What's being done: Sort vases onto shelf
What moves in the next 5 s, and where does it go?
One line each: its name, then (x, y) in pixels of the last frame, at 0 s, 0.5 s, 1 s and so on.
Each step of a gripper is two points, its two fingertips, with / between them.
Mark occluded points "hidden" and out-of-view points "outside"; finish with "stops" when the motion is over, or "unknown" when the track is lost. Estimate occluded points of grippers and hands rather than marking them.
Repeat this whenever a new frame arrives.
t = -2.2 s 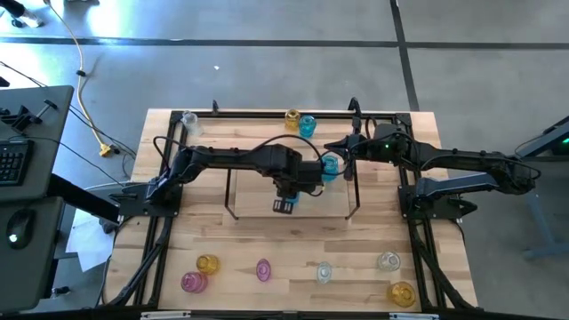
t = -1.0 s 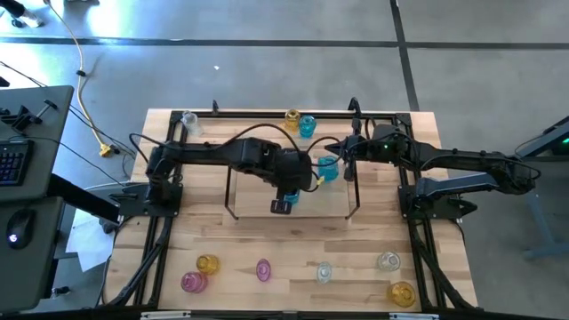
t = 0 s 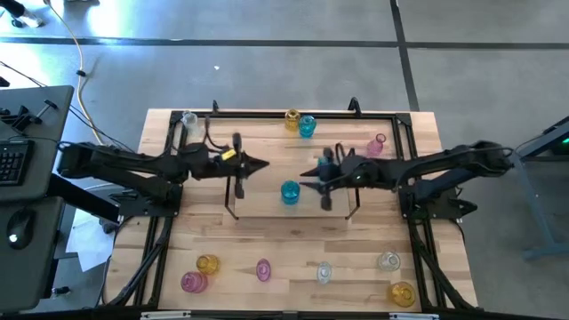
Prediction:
round blue glass vase: (290, 192) (290, 192) (290, 192) (298, 192) (309, 188) (312, 188) (316, 191) (320, 192) (321, 192) (323, 190) (327, 189)
robot's left gripper: (269, 162)/(269, 162) (264, 152)/(264, 152) (264, 151)/(264, 151) (264, 150)/(264, 150) (264, 151)/(264, 151) (264, 155)/(264, 155) (264, 160)/(264, 160) stops
robot's right gripper: (299, 183)/(300, 176) (284, 192)/(288, 179) (288, 191)/(290, 183) (295, 193)/(296, 188) (307, 186)/(309, 182) (311, 191)/(314, 184) (316, 191)/(320, 184) (316, 188)/(319, 180) (309, 190)/(310, 186) (306, 198)/(306, 197) (316, 193)/(316, 193)

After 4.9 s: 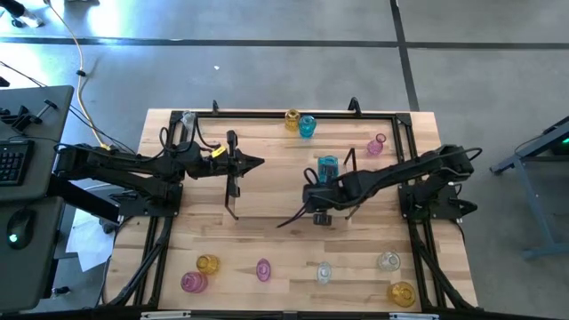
robot's left gripper: (265, 161)/(265, 161) (265, 161)/(265, 161) (265, 161)/(265, 162) (281, 152)/(281, 152) (298, 124)/(298, 124) (309, 112)/(311, 117) (305, 110)/(310, 119) (306, 116)/(310, 125) (307, 116)/(310, 125) (310, 121)/(312, 129) (310, 122)/(312, 128)
robot's right gripper: (314, 193)/(314, 193) (320, 191)/(320, 191) (320, 193)/(320, 193) (338, 166)/(338, 165) (345, 149)/(345, 149) stops

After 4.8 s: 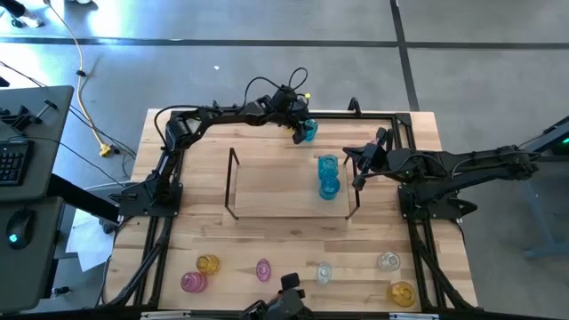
ribbed blue glass vase: (309, 130) (309, 130) (306, 124) (299, 141) (301, 169) (307, 188) (316, 200) (317, 200) (317, 199) (315, 198) (311, 198)
robot's left gripper: (310, 122)/(312, 129) (310, 122)/(311, 127) (309, 115)/(310, 121) (299, 132)/(300, 139) (306, 164)/(305, 172) (308, 187)/(308, 195) (319, 190)/(320, 198) (321, 192)/(322, 199) (320, 190)/(321, 200) (319, 190)/(320, 201) (308, 192)/(308, 195)
robot's right gripper: (343, 149)/(343, 149) (343, 149)/(343, 149) (343, 149)/(343, 149) (342, 150)/(342, 150) (342, 150)/(342, 150) (342, 151)/(342, 151) (342, 151)/(342, 151) (342, 151)/(342, 151) (341, 152)/(341, 152) (338, 158)/(338, 158) (318, 184)/(318, 184)

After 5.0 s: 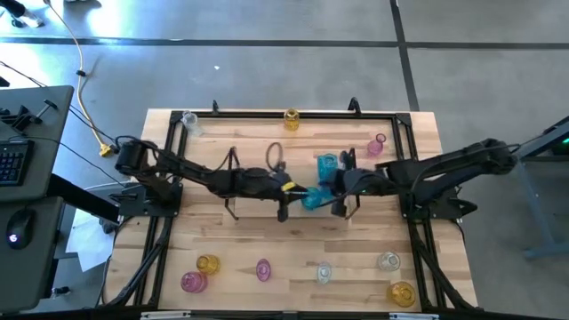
ribbed blue glass vase: (311, 198) (309, 197) (309, 197) (310, 198) (316, 200) (323, 202) (329, 202) stops
robot's left gripper: (308, 192)/(308, 195) (293, 185)/(293, 187) (291, 179)/(291, 181) stops
robot's right gripper: (318, 184)/(318, 184) (309, 196)/(311, 186) (309, 201)/(312, 189) (311, 200)/(313, 194) (318, 201)/(319, 195) (326, 201)/(328, 194) (331, 201)/(333, 194) (334, 201)/(336, 194) stops

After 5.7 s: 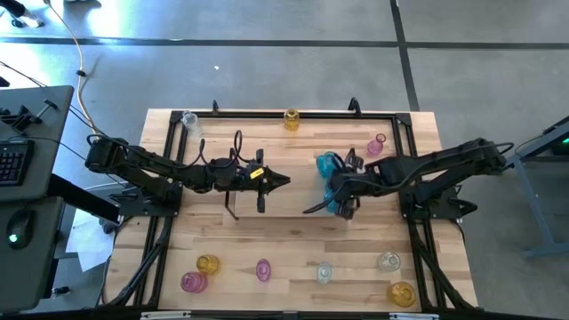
robot's right gripper: (331, 192)/(334, 181) (334, 168)/(334, 166) (330, 156)/(330, 155) (330, 155)/(333, 147) (331, 157)/(333, 151) (332, 155)/(333, 154) (334, 151)/(334, 151) (336, 151)/(336, 150) (334, 153)/(339, 149) (342, 153)/(345, 146) (346, 161)/(346, 161)

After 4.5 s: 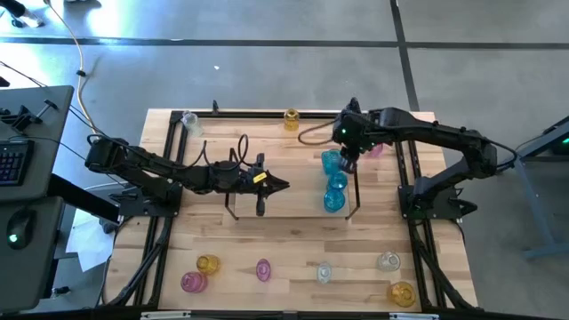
robot's left gripper: (290, 185)/(290, 186) (284, 182)/(284, 183) (281, 181)/(281, 182) (281, 181)/(281, 183) (281, 184)/(281, 185) (281, 184)/(281, 185) (281, 184)/(281, 185) (281, 184)/(281, 185) (281, 184)/(281, 186) (279, 201)/(278, 203) (271, 224)/(271, 226)
robot's right gripper: (342, 153)/(345, 146) (346, 161)/(346, 161) (340, 162)/(340, 161) (341, 164)/(341, 164) (342, 175)/(342, 175) (339, 175)/(339, 175) (339, 177)/(339, 177) (335, 173)/(335, 173) (337, 172)/(337, 172) (328, 197)/(328, 197) (321, 222)/(321, 222)

